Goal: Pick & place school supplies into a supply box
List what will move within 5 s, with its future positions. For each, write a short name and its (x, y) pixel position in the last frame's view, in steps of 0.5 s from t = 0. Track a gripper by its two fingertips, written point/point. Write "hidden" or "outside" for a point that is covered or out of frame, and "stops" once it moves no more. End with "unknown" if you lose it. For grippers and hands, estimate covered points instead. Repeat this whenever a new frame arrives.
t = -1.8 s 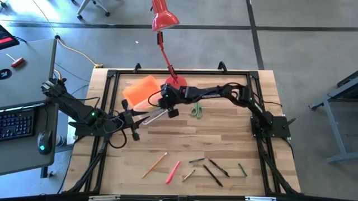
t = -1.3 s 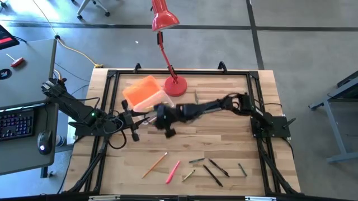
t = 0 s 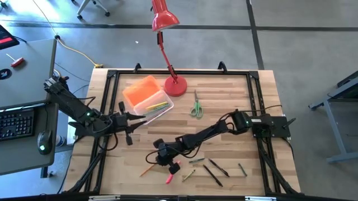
orange pencil: (153, 166) (153, 164) (154, 116) (153, 103) stops
robot's left gripper: (145, 116)/(146, 120) (145, 115)/(146, 120) (143, 112)/(144, 117) (142, 110)/(143, 115) (142, 110)/(143, 115) (142, 110)/(144, 115) (142, 110)/(144, 115) (143, 112)/(144, 117) (143, 112)/(144, 117) (141, 109)/(143, 114) (141, 108)/(142, 113)
robot's right gripper: (157, 163)/(157, 161) (158, 160)/(158, 160) (156, 120)/(156, 120) (160, 96)/(160, 96) (158, 103)/(158, 103) (156, 101)/(155, 100) (157, 102)/(156, 100) (180, 125)/(180, 123) (212, 146)/(213, 143) (232, 167)/(233, 165) (244, 170)/(245, 169)

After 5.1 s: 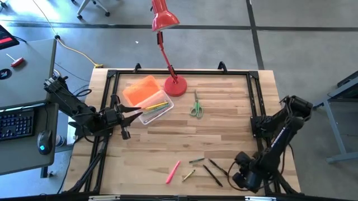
robot's right gripper: (243, 172)/(243, 171) (240, 167)/(242, 165) (239, 167)/(242, 165) (239, 166)/(241, 165) (230, 157)/(230, 157) (184, 110)/(184, 109) (158, 98)/(158, 97) (157, 101)/(156, 100) (160, 104)/(160, 101) (192, 126)/(192, 123) (208, 164)/(209, 160)

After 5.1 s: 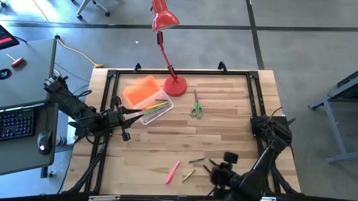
black pen with grip: (219, 167) (219, 167) hidden hidden hidden hidden hidden (156, 109) stops
robot's right gripper: (213, 166)/(214, 163) (213, 168)/(214, 165) (212, 162)/(213, 159) (211, 163)/(212, 159) (210, 160)/(211, 158) (203, 149)/(203, 148) (171, 113)/(171, 113) (147, 109)/(147, 108) (149, 107)/(149, 104) (169, 126)/(168, 124) (190, 139)/(190, 136)

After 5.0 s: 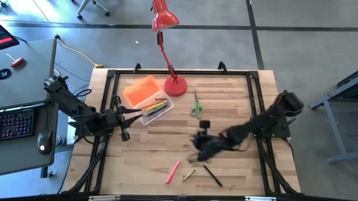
short teal pen: (196, 160) (196, 160) (196, 160) (196, 160) (192, 151) (187, 141) (183, 131) (184, 128) hidden hidden hidden
robot's right gripper: (190, 139)/(190, 136) (195, 156)/(194, 153) (194, 162)/(193, 158) (196, 164)/(195, 159) (195, 161)/(195, 161) (184, 135)/(184, 135) (182, 124)/(182, 121) (178, 131)/(176, 127) (172, 121)/(172, 117) (179, 114)/(180, 111) (179, 117)/(181, 113)

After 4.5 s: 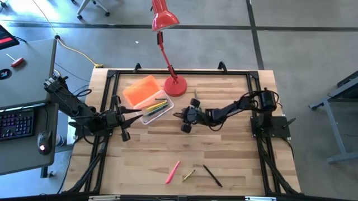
robot's left gripper: (141, 110)/(143, 115) (141, 110)/(143, 115) (141, 110)/(143, 115) (141, 110)/(143, 115) (141, 110)/(143, 115) (142, 110)/(143, 116) (142, 110)/(143, 116) (143, 116)/(143, 122) stops
robot's right gripper: (179, 114)/(180, 111) (179, 117)/(181, 113) (181, 119)/(182, 117) (177, 120)/(177, 119) (157, 108)/(157, 108) (155, 109)/(155, 107) (154, 111)/(154, 108) (169, 158)/(167, 156) (175, 171)/(173, 169) (176, 166)/(174, 164) (175, 166)/(173, 165)

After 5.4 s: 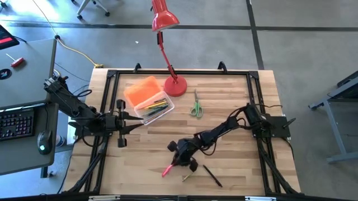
pink pen: (171, 166) (157, 115) (155, 109) stops
robot's right gripper: (172, 163)/(172, 162) (160, 117)/(160, 116) (157, 109)/(157, 108) (155, 108)/(154, 105) (163, 128)/(162, 125) (189, 151)/(188, 148) (206, 173)/(207, 170) (208, 172)/(209, 170) (207, 168)/(208, 166) (204, 172)/(205, 169) (202, 169)/(203, 167)

